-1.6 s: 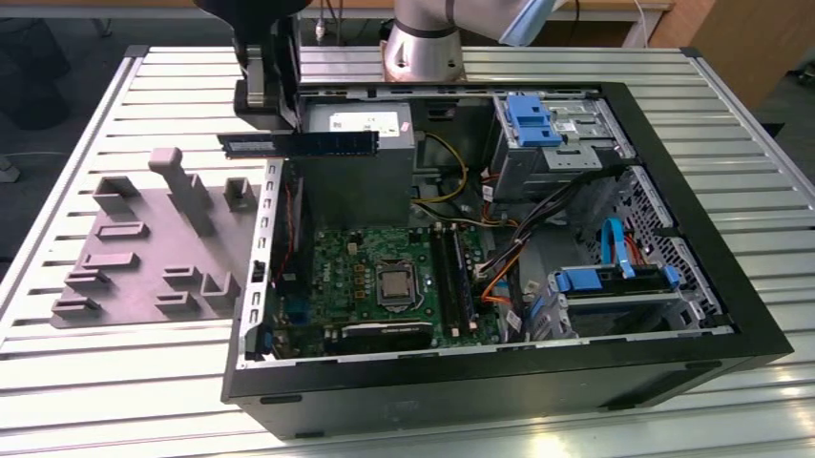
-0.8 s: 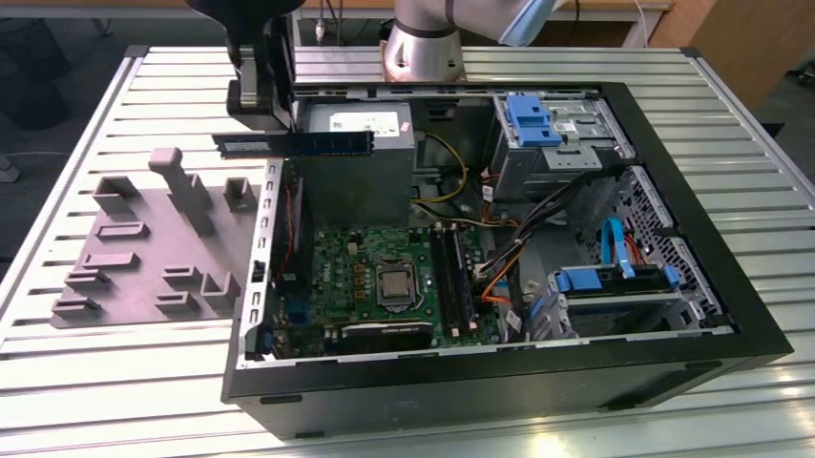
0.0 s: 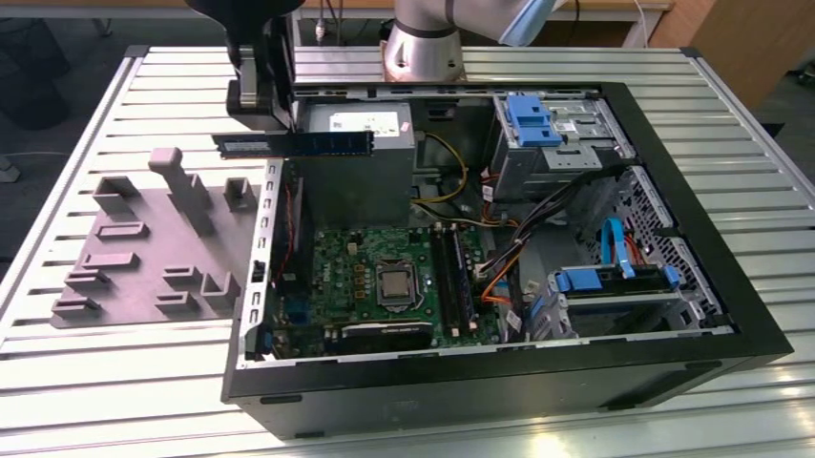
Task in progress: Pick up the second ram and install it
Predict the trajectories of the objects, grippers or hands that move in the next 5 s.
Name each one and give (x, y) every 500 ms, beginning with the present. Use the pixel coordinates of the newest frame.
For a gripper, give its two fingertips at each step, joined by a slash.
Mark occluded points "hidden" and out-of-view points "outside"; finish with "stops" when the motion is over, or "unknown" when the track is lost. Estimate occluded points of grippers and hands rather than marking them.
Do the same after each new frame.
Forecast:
blue RAM stick: (294, 145) (298, 145) (301, 145) (305, 145) (308, 145) (314, 145) (319, 145) (322, 145) (326, 145) stops
black robot gripper: (276, 140)/(279, 135) (280, 140)/(283, 135) (284, 140)/(287, 135) (288, 140)/(291, 135) (293, 140)/(295, 135) (299, 140)/(302, 135) (304, 140)/(307, 135) (309, 140)/(311, 135) (314, 140)/(316, 135) stops

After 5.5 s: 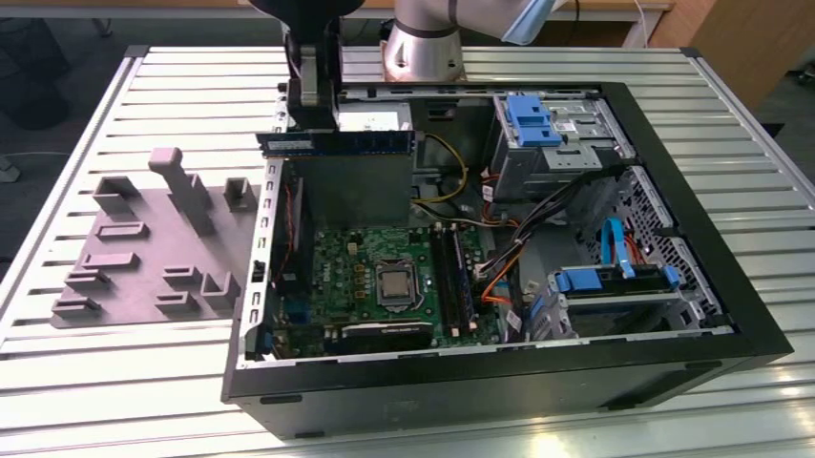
blue RAM stick: (336, 145) (339, 144) (343, 144) (346, 144) (350, 144) (355, 144) (359, 144) (365, 144) (371, 144) (375, 144) (378, 144)
black robot gripper: (323, 140)/(326, 135) (327, 139)/(329, 134) (332, 139)/(333, 134) (336, 139)/(337, 134) (340, 139)/(342, 134) (346, 139)/(347, 134) (351, 139)/(352, 134) (356, 139)/(357, 134) (362, 139)/(363, 134) (366, 139)/(367, 134) (369, 139)/(371, 134)

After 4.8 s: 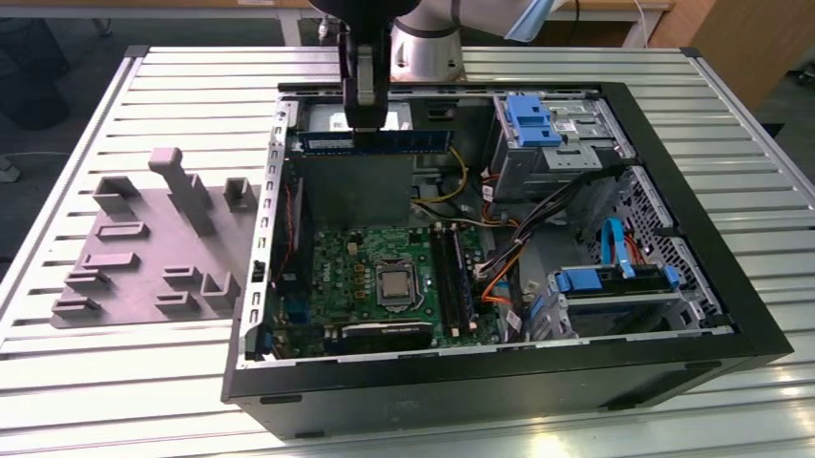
blue RAM stick: (377, 144) (381, 144) (385, 143) (388, 142) (392, 142) (393, 142) (393, 142) (399, 142) (405, 142) (410, 142) (415, 142)
black robot gripper: (368, 139)/(369, 134) (372, 139)/(373, 134) (376, 138)/(377, 133) (380, 137)/(381, 132) (384, 137)/(385, 132) (386, 137)/(386, 132) (386, 137)/(386, 132) (392, 137)/(392, 132) (398, 137)/(398, 132) (403, 137)/(403, 132) (409, 137)/(409, 132)

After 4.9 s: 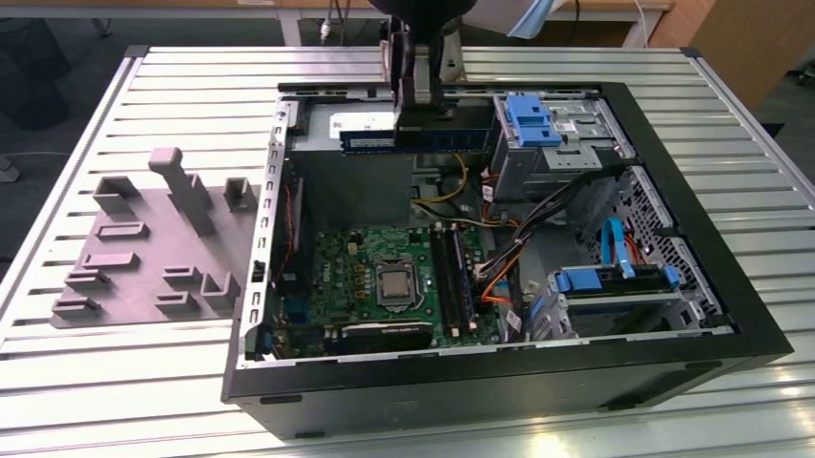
blue RAM stick: (414, 142) (419, 142) (424, 142) (430, 142) (433, 141) stops
black robot gripper: (407, 137)/(407, 132) (413, 137)/(413, 132) (419, 137)/(419, 132) (424, 136)/(424, 131) stops

